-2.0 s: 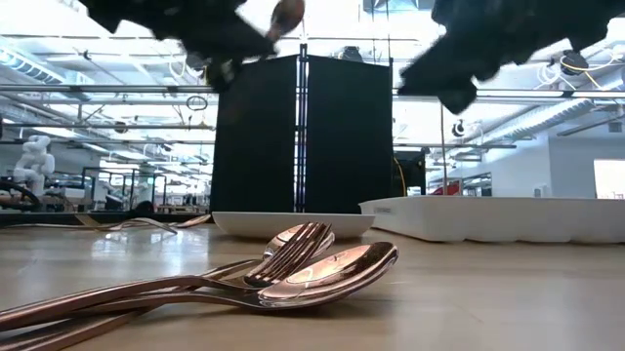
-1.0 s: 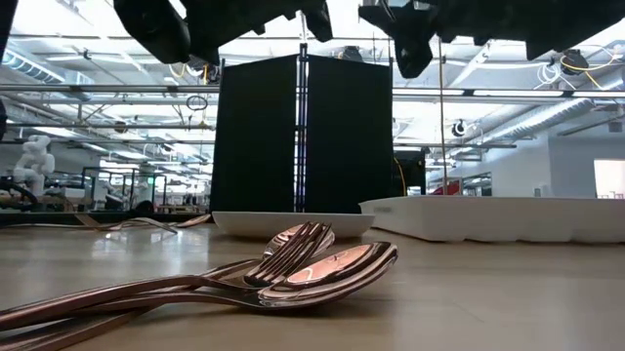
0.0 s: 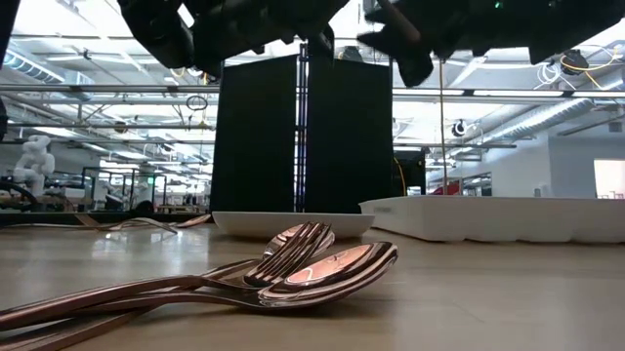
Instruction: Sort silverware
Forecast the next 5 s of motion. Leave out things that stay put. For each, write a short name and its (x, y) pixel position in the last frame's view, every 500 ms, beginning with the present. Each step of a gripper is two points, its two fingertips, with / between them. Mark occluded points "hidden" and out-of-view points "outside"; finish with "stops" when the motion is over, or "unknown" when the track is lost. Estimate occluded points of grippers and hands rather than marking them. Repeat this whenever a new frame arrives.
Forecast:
copper spoon: (391, 12) (369, 39) (366, 43) (369, 41) (429, 107) (488, 175) hidden hidden hidden hidden hidden
robot's left gripper: outside (362, 34)/(362, 34) (363, 30)/(363, 30) (365, 45)/(364, 41) (330, 136)/(329, 124) (304, 34)/(300, 22) (297, 22)/(293, 9) (297, 21)/(293, 8) (298, 40)/(294, 28) (269, 115)/(273, 108) (180, 196)/(186, 197)
robot's right gripper: (361, 23)/(356, 42) (385, 26)/(379, 45) (364, 53)/(362, 70) (365, 64)/(365, 64) (436, 115)/(436, 115) (501, 198)/(501, 198) (499, 216)/(499, 216) (491, 220)/(497, 223) (489, 174)/(497, 176) (468, 175)/(475, 176) (428, 159)/(433, 161)

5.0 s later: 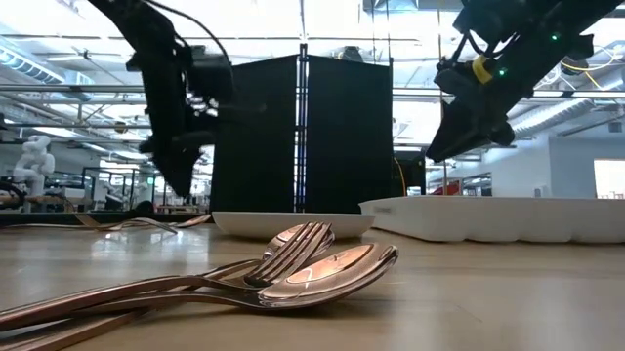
copper spoon: (164, 223) (164, 223) (175, 212) (185, 202) (227, 179) (317, 137) (431, 125) (463, 176) hidden hidden hidden
robot's left gripper: (180, 196)/(186, 197) (159, 222)/(164, 224) (147, 228)/(149, 230) (153, 226)/(153, 226) (215, 171)/(215, 171) (317, 125)/(317, 125) (428, 125)/(428, 125) (489, 172)/(489, 172) (476, 193)/(478, 191) (474, 191)/(482, 182) (463, 182)/(468, 177)
robot's right gripper: (428, 159)/(433, 161) (428, 165)/(433, 167) (428, 164)/(433, 167) (433, 155)/(438, 160) (464, 120)/(468, 126) (507, 91)/(508, 99) (506, 63)/(506, 72) (507, 60)/(507, 69) (507, 59)/(506, 69) (507, 59)/(506, 68) (510, 68)/(510, 77)

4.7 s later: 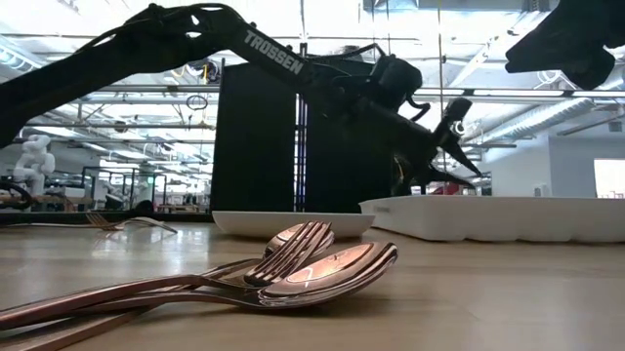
robot's left gripper: (474, 179)/(480, 170) (453, 156)/(458, 151) (363, 32)/(366, 28) (299, 43)/(302, 40) (274, 65)/(276, 60) (279, 45)/(280, 40) (281, 49)/(283, 44) (283, 48)/(284, 43) (283, 47)/(284, 41) (271, 62)/(271, 55) (203, 63)/(201, 46)
robot's right gripper: (507, 59)/(507, 68) (516, 108)/(519, 115) (500, 166)/(506, 168) (482, 200)/(489, 200) (483, 223)/(491, 222) (488, 219)/(489, 219) (476, 198)/(477, 198) (483, 214)/(485, 215) (477, 222)/(488, 225) (453, 186)/(463, 188) (452, 159)/(459, 165)

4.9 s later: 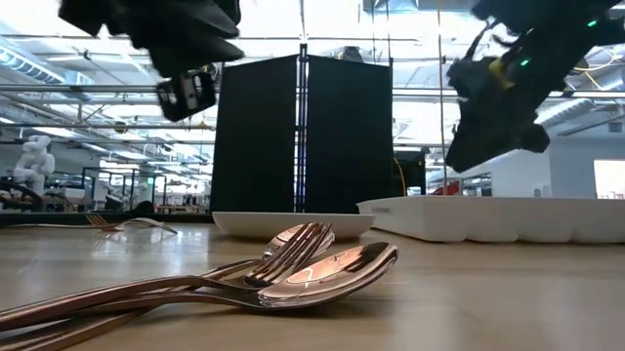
copper spoon: hidden hidden hidden hidden hidden hidden hidden hidden hidden (87, 126) (281, 54)
robot's left gripper: (235, 52)/(233, 37) outside outside outside outside outside outside outside outside (19, 129)/(19, 129) (317, 48)/(317, 48)
robot's right gripper: (447, 165)/(456, 170) (484, 161)/(489, 169) (487, 220)/(494, 229) (478, 211)/(485, 222) (478, 212)/(484, 222) (478, 211)/(485, 222) (478, 212)/(484, 222) (478, 212)/(485, 222) (478, 212)/(484, 222) (478, 212)/(484, 222) (488, 119)/(491, 130)

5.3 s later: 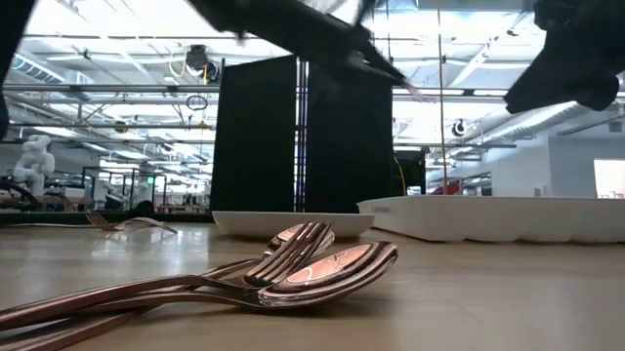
copper spoon: (403, 82) (445, 102) (478, 73) (504, 10) hidden hidden (522, 28) (532, 13) hidden hidden hidden
robot's left gripper: (405, 83)/(405, 83) (468, 113)/(468, 113) (494, 74)/(494, 74) outside outside outside outside (525, 15)/(527, 11) outside outside outside
robot's right gripper: (505, 102)/(508, 110) (509, 102)/(513, 107) (525, 87)/(523, 93) outside/(547, 7) outside outside (507, 19)/(503, 28) (518, 29)/(518, 29) outside outside outside

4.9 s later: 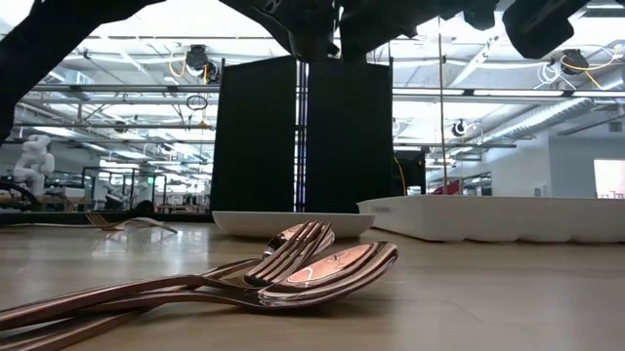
copper spoon: hidden hidden hidden hidden hidden (517, 92) (500, 87) (482, 83) (487, 63) (487, 55) (476, 62)
robot's left gripper: outside outside outside outside outside (492, 68)/(492, 50) (473, 89)/(482, 76) (502, 51)/(509, 36) (506, 25)/(507, 17) (502, 28)/(503, 22) (501, 33)/(501, 32)
robot's right gripper: outside outside outside outside (521, 72)/(521, 72) (507, 124)/(507, 124) (497, 124)/(497, 124) (471, 88)/(471, 88) (480, 66)/(480, 66) (475, 56)/(475, 56) (475, 51)/(474, 54)

